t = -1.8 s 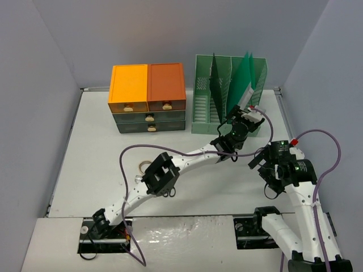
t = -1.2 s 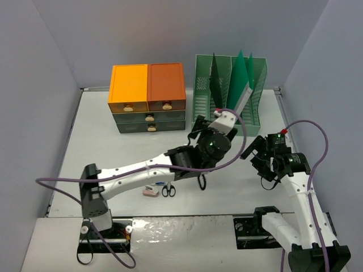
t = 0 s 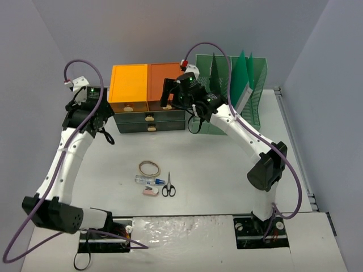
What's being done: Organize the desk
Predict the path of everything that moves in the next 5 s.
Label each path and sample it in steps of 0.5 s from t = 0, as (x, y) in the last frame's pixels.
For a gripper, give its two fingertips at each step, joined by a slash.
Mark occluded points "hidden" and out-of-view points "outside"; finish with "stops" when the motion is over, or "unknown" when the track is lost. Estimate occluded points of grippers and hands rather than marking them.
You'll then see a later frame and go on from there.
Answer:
translucent drawer of red box: (167, 99) (167, 99) (167, 99) (167, 99) (167, 99) (167, 99) (167, 99) (167, 99) (167, 100) (169, 112) (169, 113)
robot's left gripper: (85, 120)/(103, 110) (94, 100)/(110, 91) (102, 94)/(115, 84) (109, 91)/(119, 81) (109, 92)/(120, 82) stops
robot's right gripper: (161, 102)/(182, 104) (156, 109)/(177, 107) (155, 110)/(177, 108) (157, 115)/(177, 113) (159, 118)/(178, 117) (155, 118)/(171, 116) (160, 110)/(175, 109) (165, 107)/(173, 107) (165, 110)/(174, 110) (168, 125)/(177, 124) (167, 129)/(175, 128)

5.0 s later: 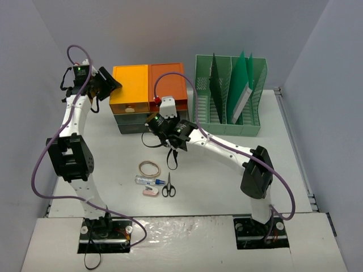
robot's left gripper: (111, 92)/(120, 85) (111, 92)/(120, 85) (111, 92)/(120, 85) (108, 96)/(118, 89) (105, 101)/(115, 93) (99, 97)/(110, 90) (93, 99)/(104, 91) (93, 100)/(103, 92) (92, 100)/(103, 92) (92, 100)/(103, 93) (92, 103)/(103, 95)
robot's right gripper: (167, 129)/(175, 128) (166, 132)/(185, 129) (167, 157)/(186, 150) (160, 203)/(172, 193) (151, 201)/(161, 190) (147, 192)/(156, 181) (147, 195)/(156, 184) (146, 198)/(155, 187) (145, 197)/(151, 189) (150, 194)/(155, 188) (135, 157)/(142, 152)

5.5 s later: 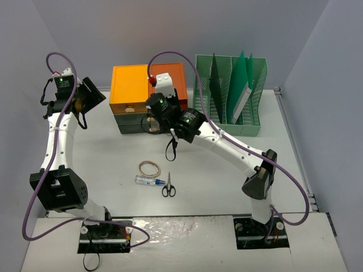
translucent drawer of red box: (169, 113) (169, 114) (169, 114) (169, 114) (169, 114) (169, 114) (169, 114) (169, 114) (169, 114) (169, 111) (168, 99)
robot's left gripper: (93, 104)/(104, 96) (93, 104)/(104, 96) (93, 104)/(103, 96) (93, 103)/(103, 96) (93, 103)/(103, 96) (97, 103)/(107, 95) (104, 98)/(113, 90) (111, 96)/(119, 87) stops
robot's right gripper: (164, 107)/(173, 105) (171, 107)/(178, 105) (170, 113)/(177, 112) (170, 113)/(177, 112) (167, 114)/(180, 111) (171, 108)/(185, 105) (174, 114)/(190, 112) (169, 133)/(184, 129) (164, 137)/(179, 134) (164, 127)/(177, 124) (166, 112)/(180, 110)

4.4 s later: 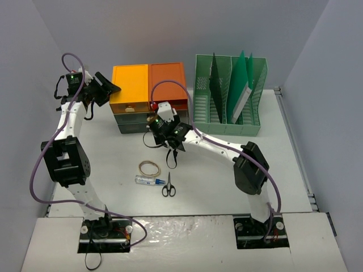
translucent drawer of red box: (169, 113) (169, 102) (168, 98) stops
translucent drawer of yellow box: (130, 102) (130, 102) (130, 102) (130, 102) (130, 102) (130, 102) (130, 102) (130, 102) (130, 104) (130, 106) (130, 110)
robot's right gripper: (163, 136)/(176, 132) (166, 113)/(180, 111) (166, 113)/(180, 110) (150, 118)/(164, 115) (130, 116)/(144, 113) (122, 114)/(135, 111) (123, 112)/(135, 110) (127, 112)/(135, 110) (127, 113)/(135, 112) (129, 124)/(135, 122) (127, 136)/(128, 136)

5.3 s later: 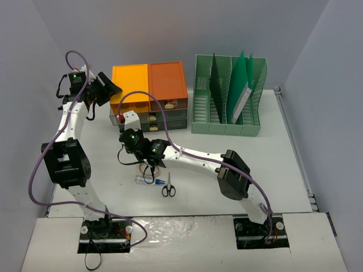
clear glue bottle with blue cap: (150, 180) (150, 180) (150, 180) (149, 181) (148, 182) (147, 184) (144, 166) (140, 136) (138, 122) hidden hidden
robot's right gripper: (128, 140)/(132, 138) (151, 158)/(165, 153) (159, 177)/(169, 171) (154, 187)/(162, 179) (146, 188)/(154, 180) (143, 187)/(148, 182) (143, 181)/(147, 176) (130, 136)/(136, 131) (134, 102)/(139, 97) (130, 99)/(135, 94) (129, 106)/(134, 101)

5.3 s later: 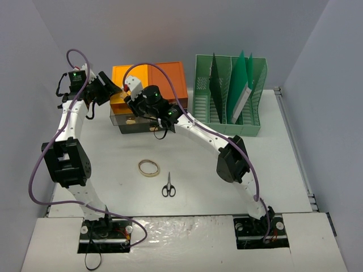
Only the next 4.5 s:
translucent drawer of yellow box: (130, 111) (130, 113) (130, 113) (130, 113) (130, 113) (130, 113) (130, 107) (130, 102) stops
clear glue bottle with blue cap: hidden (132, 117) (130, 119) (129, 121) (129, 121) (129, 121) hidden hidden (131, 105) (131, 105)
robot's right gripper: (128, 107)/(132, 102) (129, 111)/(135, 105) (127, 114)/(138, 103) (128, 109)/(144, 97) (135, 130)/(150, 121) (130, 140)/(143, 131) (127, 125)/(140, 117) (124, 119)/(138, 112) (149, 128)/(163, 122) (147, 121)/(163, 118)

